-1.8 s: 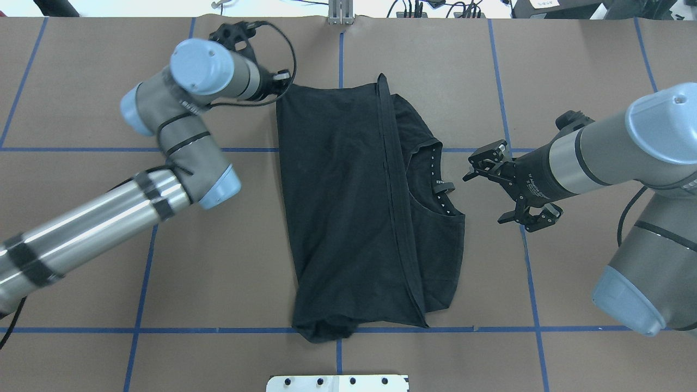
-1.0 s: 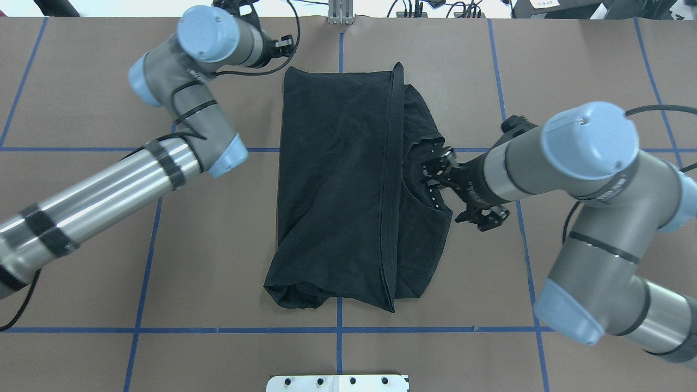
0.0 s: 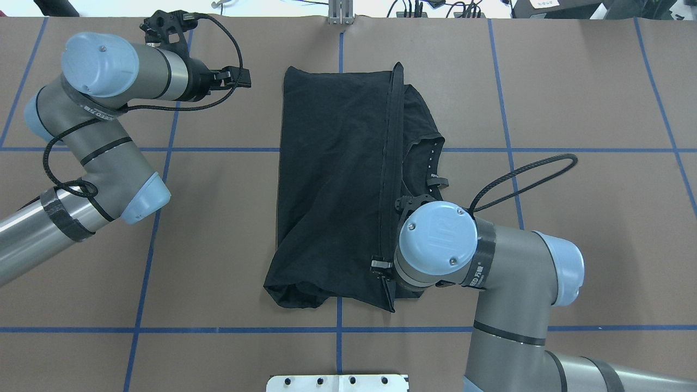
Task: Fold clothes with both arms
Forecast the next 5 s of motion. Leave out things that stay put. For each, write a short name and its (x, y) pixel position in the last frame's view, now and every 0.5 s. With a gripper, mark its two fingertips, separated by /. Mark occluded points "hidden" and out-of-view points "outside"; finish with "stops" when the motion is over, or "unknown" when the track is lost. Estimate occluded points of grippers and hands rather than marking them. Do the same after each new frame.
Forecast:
black T-shirt: (355, 187) (355, 187) (355, 187) (355, 187) (356, 189) (363, 202) stops
robot's right gripper: (391, 277)/(421, 281) (383, 292)/(412, 286) (379, 296)/(405, 289) (391, 296)/(396, 295) (411, 287)/(411, 287) (435, 314)/(436, 314) (438, 312)/(441, 312) (404, 284)/(440, 298) (405, 277)/(434, 304) (405, 287)/(435, 317) (407, 291)/(436, 319)

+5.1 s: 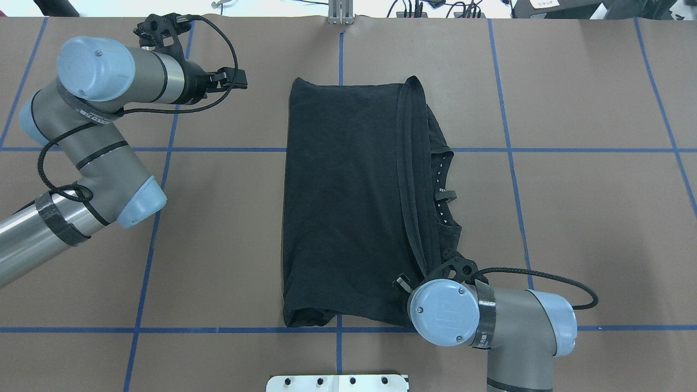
robot's left gripper: (208, 93)/(245, 84) (208, 93)/(245, 84) (208, 92)/(245, 83) (209, 91)/(246, 82) (209, 91)/(246, 82) (209, 93)/(245, 83) (235, 152)/(269, 134) (257, 262)/(289, 241) (273, 309)/(298, 291) (281, 325)/(301, 312) (290, 327)/(304, 317)
robot's right gripper: (407, 291)/(436, 319) (409, 293)/(436, 318) (410, 294)/(432, 316) (408, 292)/(430, 313) (410, 287)/(424, 301) (416, 291)/(417, 293) (417, 292)/(418, 293) (423, 293)/(425, 295) stops

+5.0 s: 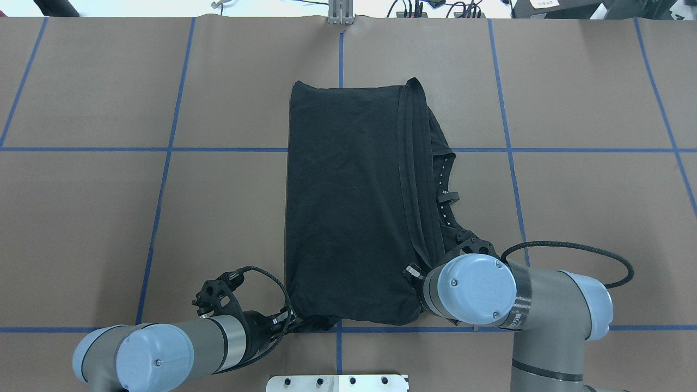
black T-shirt: (366, 205) (366, 205) (366, 205) (368, 212) (367, 208) (369, 192) (372, 171) (370, 153) stops
robot's left gripper: (289, 327)/(304, 317) (291, 324)/(302, 317) (298, 317)/(299, 317) (296, 322)/(297, 321) (298, 315)/(299, 315) (294, 193)/(294, 193) (285, 122)/(286, 121) (282, 85)/(283, 84) (256, 59)/(284, 39) (209, 60)/(242, 47) (98, 56)/(135, 63)
robot's right gripper: (424, 294)/(426, 295) (424, 294)/(426, 295) (424, 293)/(426, 295) (427, 294)/(428, 295) (435, 290)/(436, 292) (433, 201)/(434, 203) (431, 138)/(432, 139) (415, 103)/(417, 105) (403, 50)/(427, 70) (458, 50)/(491, 72) (600, 62)/(639, 72)

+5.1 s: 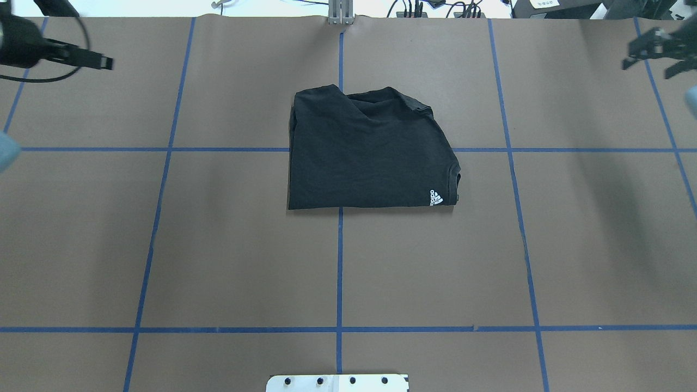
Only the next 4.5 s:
robot's left gripper: (72, 56)/(108, 66) outside outside outside outside outside outside outside outside outside
robot's right gripper: (626, 67)/(666, 75) outside outside outside outside outside outside outside stops

